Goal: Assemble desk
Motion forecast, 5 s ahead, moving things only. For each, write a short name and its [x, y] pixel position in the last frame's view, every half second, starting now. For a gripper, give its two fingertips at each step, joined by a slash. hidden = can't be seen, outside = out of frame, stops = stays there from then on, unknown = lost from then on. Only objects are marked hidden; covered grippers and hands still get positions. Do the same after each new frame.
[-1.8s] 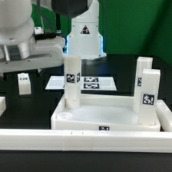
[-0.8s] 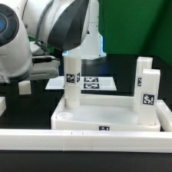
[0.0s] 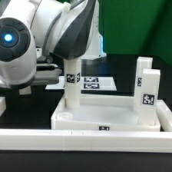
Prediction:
white desk leg: [24, 84] [24, 84] [24, 84] [24, 84] [24, 84] [24, 84] [24, 84] [22, 83] [21, 83] stops
white desk top: [105, 114] [110, 113] [110, 113] [110, 113] [109, 113] stops
gripper: [8, 85]/[32, 84] [8, 80]/[32, 79] [8, 79]/[32, 78] [8, 79]/[32, 78] [3, 75]/[27, 75] [4, 78]/[29, 78] [4, 80]/[28, 80] [6, 80]/[27, 80] [15, 80]/[18, 80] [14, 77]/[14, 77] [15, 58]/[15, 58]

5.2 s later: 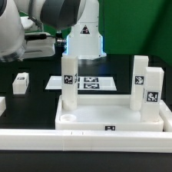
white desk leg: [21, 83] [21, 83] [21, 83] [21, 83] [21, 83] [21, 83] [21, 83] [20, 83] [19, 66] [17, 59] [15, 53]
gripper: [14, 59]/[17, 59] outside/[19, 61] outside/[21, 64] outside/[24, 72] [4, 80]/[28, 78] [5, 84]/[29, 82] [6, 85]/[27, 84] [11, 85]/[22, 84] [10, 69]/[22, 67] [9, 55]/[21, 53] [7, 50]/[19, 48]

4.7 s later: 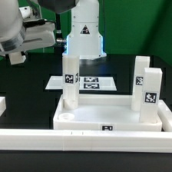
white desk leg: [17, 56] [13, 52] [12, 47] [13, 42] [17, 48] [30, 51] [26, 55] [26, 59] [42, 63] [52, 69] [56, 75]
gripper: [9, 56]/[21, 54] [5, 43]/[17, 41] [1, 44]/[14, 42] [1, 30]/[15, 28] [4, 32]/[19, 31] [19, 33]/[34, 32] [18, 35]/[34, 35] [15, 33]/[32, 34] [39, 37]/[56, 37] [38, 39]/[55, 39] [44, 48]/[61, 49]

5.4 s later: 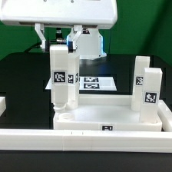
white desk leg: [60, 78] [62, 81] [65, 84] [66, 87] [66, 90] [65, 91] stops
white desk top: [107, 114] [107, 114] [107, 114] [107, 114] [106, 114] [104, 114] stops
gripper: [50, 52]/[67, 52] [54, 56]/[71, 57] [54, 56]/[70, 57] [58, 60]/[74, 60] [57, 63]/[73, 63] [57, 66]/[73, 67] [56, 66]/[72, 67] [46, 65]/[80, 67] [45, 55]/[81, 56] [49, 61]/[85, 61] [43, 65]/[79, 63]

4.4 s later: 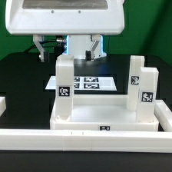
white desk leg: [64, 92] [64, 92] [64, 92] [64, 92] [61, 91] [61, 91] [62, 92] [67, 92] stops
gripper: [48, 60]/[84, 60] [44, 65]/[79, 63] [42, 67]/[77, 67] [40, 67]/[76, 67] [49, 67]/[67, 67] [51, 67]/[67, 68] [53, 67]/[68, 69] [62, 67]/[72, 70] [62, 67]/[76, 71] [56, 68]/[87, 72] [52, 70]/[88, 70]

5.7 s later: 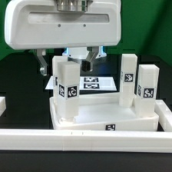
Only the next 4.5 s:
white desk leg: [68, 92] [66, 92] [66, 93] [67, 93] [70, 93] [73, 94] [74, 94] stops
gripper: [50, 74]/[83, 71] [57, 74]/[75, 72] [58, 73]/[74, 73] [60, 73]/[75, 74] [67, 74]/[79, 76] [63, 73]/[92, 77] [62, 75]/[98, 76] [59, 76]/[93, 75] [60, 77]/[91, 74] [69, 76]/[83, 75]

